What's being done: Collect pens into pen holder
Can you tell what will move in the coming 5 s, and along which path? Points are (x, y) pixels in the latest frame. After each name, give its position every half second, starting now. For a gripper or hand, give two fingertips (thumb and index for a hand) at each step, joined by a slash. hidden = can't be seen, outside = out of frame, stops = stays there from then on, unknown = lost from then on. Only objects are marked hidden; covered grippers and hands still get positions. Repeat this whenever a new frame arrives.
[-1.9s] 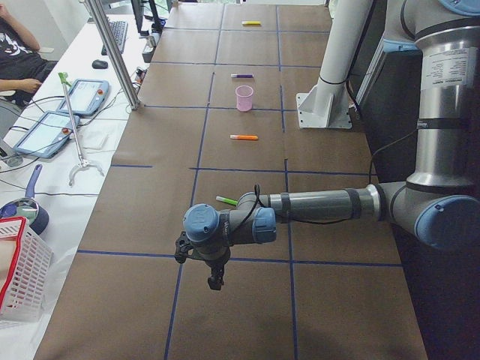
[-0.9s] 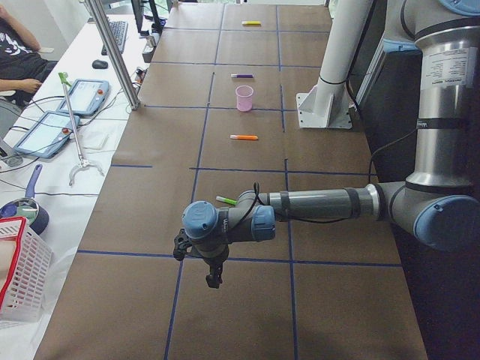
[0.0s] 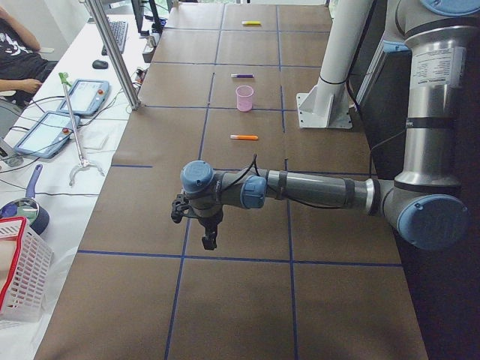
person's right hand: (37, 81)/(42, 85) (45, 71)/(50, 74) (59, 62)/(65, 65) (88, 60)/(94, 62) (101, 58)/(107, 61) stops
robot's left gripper: (213, 248)/(219, 224) (210, 213)/(216, 192) (209, 199)/(216, 180) (210, 196)/(217, 177) (211, 196)/(218, 177) (214, 199)/(222, 181) (212, 208)/(222, 191) (212, 206)/(223, 190) (214, 207)/(225, 192) (215, 207)/(226, 192) (218, 206)/(226, 196)
robot's right gripper: (248, 4)/outside (251, 10)/(251, 4) (251, 19)/(250, 13) (250, 23)/(249, 17) (250, 26)/(249, 20) stops

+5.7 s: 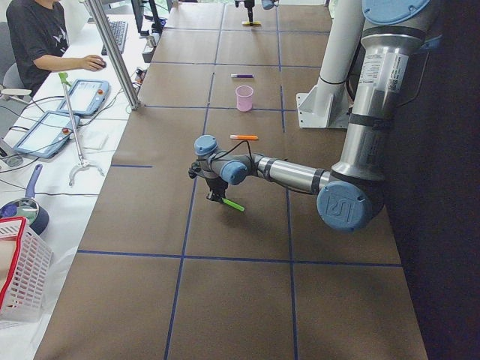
green pen: (231, 204) (220, 185) (211, 161) (206, 126) (209, 101) (219, 86) (228, 84) (237, 85) hidden hidden hidden
robot's left gripper: (221, 202)/(223, 199) (217, 190)/(219, 188) (196, 154)/(199, 152) (190, 117)/(192, 114) (197, 98)/(199, 96) (209, 82)/(212, 80) (220, 69)/(222, 66) (228, 75)/(230, 72) (234, 87)/(236, 85) (235, 88)/(238, 84) (232, 87)/(241, 75)

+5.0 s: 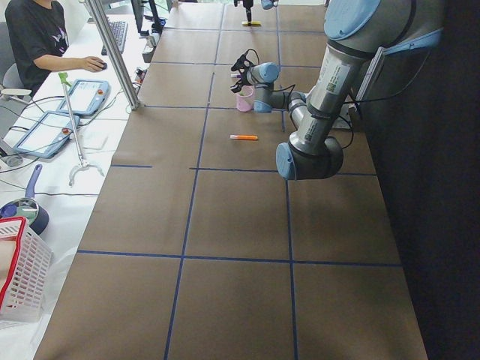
yellow pen: (251, 23) (251, 23) (251, 24) (251, 24) (248, 22) (243, 20) (239, 17) (235, 14) (231, 11) (229, 15) (226, 24)
person's right hand: (100, 60)/(106, 63) (100, 59)/(106, 62) (100, 59)/(106, 62) (100, 59)/(106, 62) outside outside outside outside (41, 80)/(45, 83) (44, 76)/(49, 78) (47, 73)/(52, 76)
robot's left gripper: (232, 87)/(241, 75) (222, 88)/(231, 75) (213, 99)/(221, 84) (208, 104)/(215, 88) (207, 109)/(214, 93) (217, 125)/(221, 109) (232, 133)/(236, 119) (236, 141)/(240, 128) stops
robot's right gripper: (249, 27)/(248, 21) (249, 27)/(248, 21) (249, 27)/(248, 22) (249, 27)/(249, 25) (249, 27)/(248, 25) (243, 25)/(243, 24) (236, 20)/(236, 19) (231, 15)/(230, 14) (227, 13)/(227, 12) (226, 15)/(226, 14) (223, 24)/(223, 24)

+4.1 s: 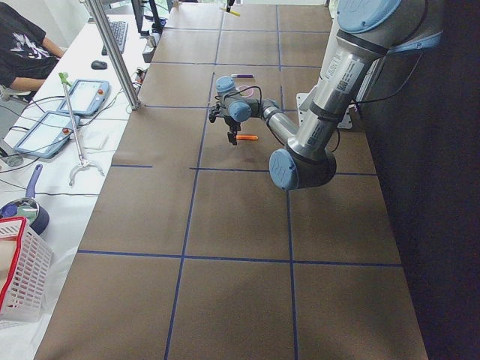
yellow pen: (230, 11) (229, 16) (224, 28) (226, 45) (233, 62) (239, 76) (243, 85) hidden hidden hidden hidden
robot's right gripper: (227, 13)/(227, 12) (225, 16)/(225, 15) (221, 28)/(221, 28) (216, 45)/(216, 44) (226, 62)/(225, 61) (234, 74)/(234, 73) (236, 83)/(236, 82) (237, 88)/(237, 86) (238, 87)/(236, 79) (233, 77)/(231, 68) (226, 64)/(225, 55)

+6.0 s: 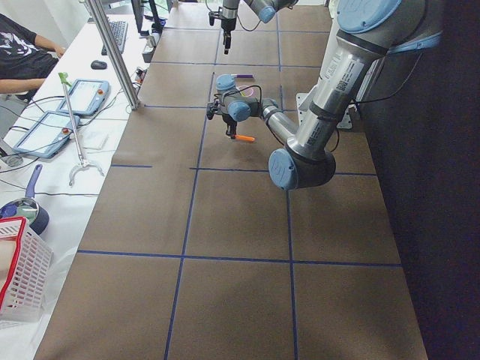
orange pen: (241, 137) (234, 117) (226, 97) (221, 79) (224, 71) (227, 74) (231, 77) (236, 83) (241, 92) (244, 96) (245, 98)
robot's left gripper: (234, 139)/(234, 137) (226, 129)/(227, 126) (215, 96)/(216, 94) (209, 76)/(210, 73) (213, 66)/(214, 62) (215, 65)/(216, 62) (220, 71)/(220, 68) (229, 80)/(230, 77) (233, 87)/(234, 84) (236, 90)/(237, 88) (237, 92)/(239, 84)
robot's right gripper: (225, 54)/(224, 46) (227, 62)/(227, 53) (232, 71)/(232, 62) (236, 76)/(236, 67) (237, 78)/(236, 69) stops

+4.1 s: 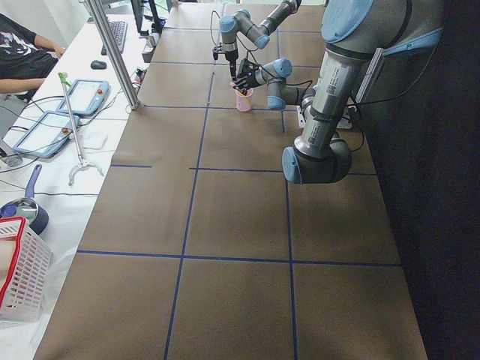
purple pen: (242, 76) (242, 76) (242, 76) hidden hidden hidden (241, 76) (237, 71) (232, 67) (228, 68) (226, 70)
robot's left gripper: (234, 88)/(235, 85) (237, 91)/(237, 88) (237, 93)/(240, 81) (236, 91)/(241, 75) (225, 93)/(230, 77) (205, 100)/(208, 83) (191, 120)/(195, 102) (180, 165)/(189, 147) (180, 235)/(192, 213) (199, 275)/(210, 249) (204, 284)/(215, 256)
robot's right gripper: (234, 81)/(234, 72) (234, 81)/(234, 72) (234, 81)/(234, 72) (234, 81)/(235, 72) (235, 81)/(235, 74) (235, 80)/(235, 77) (235, 79)/(235, 77) (231, 73)/(231, 72) (225, 67)/(225, 66) (219, 66)/(219, 64) (214, 69)/(214, 67)

